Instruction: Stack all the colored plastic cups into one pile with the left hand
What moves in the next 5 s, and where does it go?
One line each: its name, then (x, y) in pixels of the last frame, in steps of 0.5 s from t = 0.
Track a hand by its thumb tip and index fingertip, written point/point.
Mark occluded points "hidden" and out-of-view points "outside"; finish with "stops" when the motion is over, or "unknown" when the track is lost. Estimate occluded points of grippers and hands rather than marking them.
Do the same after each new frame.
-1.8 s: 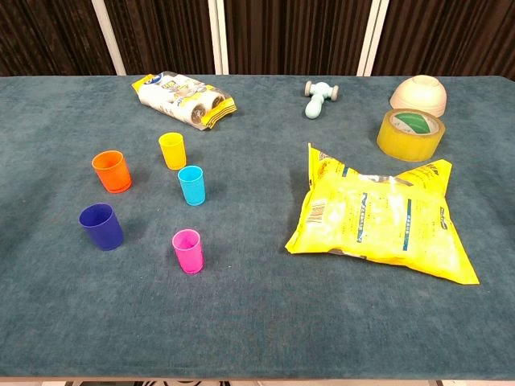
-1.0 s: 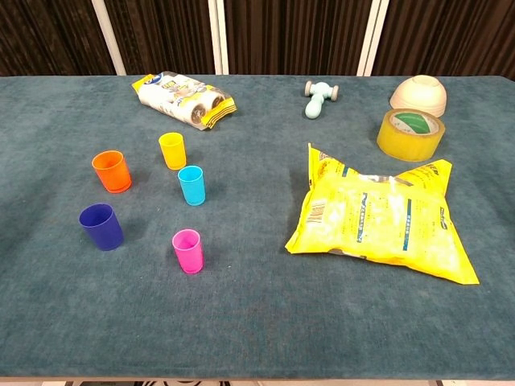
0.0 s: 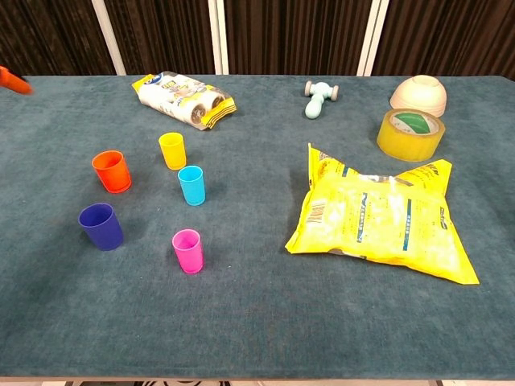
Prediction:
dark blue cup: (101, 227) (101, 227) (101, 227) (101, 227) (100, 225) (100, 189) (93, 128) (80, 119) (94, 136) (99, 145) (112, 170)
left robot hand: (0, 157)/(31, 91) (41, 200)/(85, 146) (69, 228)/(117, 187) (79, 232)/(116, 200) (86, 230)/(116, 205) (89, 194)/(113, 174) (82, 131)/(103, 112) (72, 121)/(90, 104) (85, 138)/(103, 121) (90, 146)/(109, 130) (92, 142)/(129, 93)

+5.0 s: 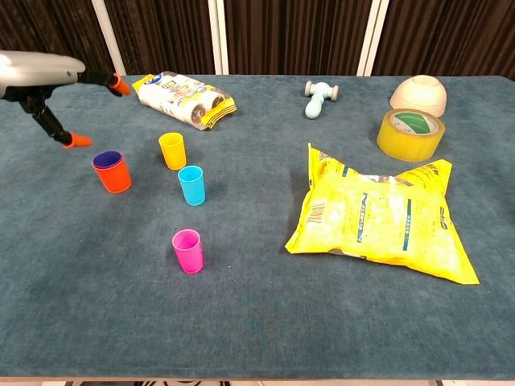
yellow cup: (173, 151) (173, 151) (173, 151) (173, 151) (171, 149) (169, 131) (110, 112) (91, 124) (95, 140) (106, 159) (111, 169)
left robot hand: (92, 142)/(129, 93) (124, 138)/(154, 94) (146, 145)/(169, 111) (162, 154)/(179, 133) (170, 151)/(182, 138) (167, 132)/(179, 121) (105, 113)/(123, 101) (86, 126)/(105, 114) (90, 142)/(108, 131) (100, 155)/(136, 115) (134, 173)/(179, 122)

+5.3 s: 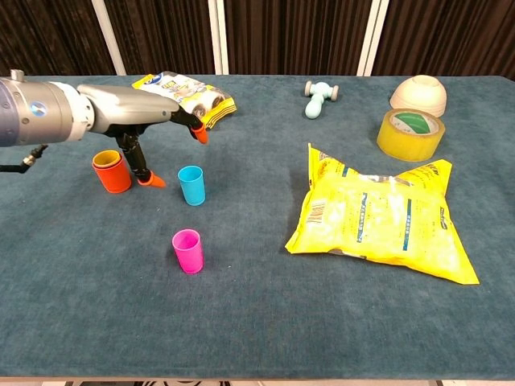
light blue cup: (192, 185) (192, 185) (193, 181) (177, 148) (114, 119) (93, 128) (104, 146) (111, 168) (111, 168) hidden hidden
pink cup: (188, 251) (188, 251) (188, 251) (188, 251) (188, 251) (188, 251) (188, 251) (188, 251) (188, 251) (192, 252) (199, 251)
left robot hand: (165, 185)/(204, 143) (179, 188)/(204, 165) (183, 178)/(198, 165) (166, 144)/(182, 130) (99, 115)/(116, 99) (78, 125)/(96, 109) (91, 145)/(110, 130) (101, 154)/(143, 101) (147, 198)/(198, 148) (173, 241)/(218, 205) (188, 251)/(216, 230)

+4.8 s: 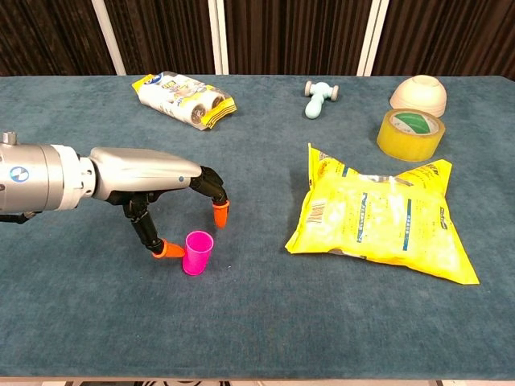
pink cup: (197, 253) (201, 248) (195, 224) (145, 142) (101, 107) (93, 120) (97, 130) (101, 141) (107, 157) (110, 167) (110, 167)
left robot hand: (185, 253)/(220, 227) (191, 247)/(211, 232) (184, 223)/(204, 208) (134, 143)/(151, 124) (91, 108)/(103, 88) (84, 121)/(93, 101) (88, 132)/(97, 113) (92, 142)/(101, 124) (89, 145)/(109, 115) (62, 130)/(88, 83) (24, 105)/(49, 42)

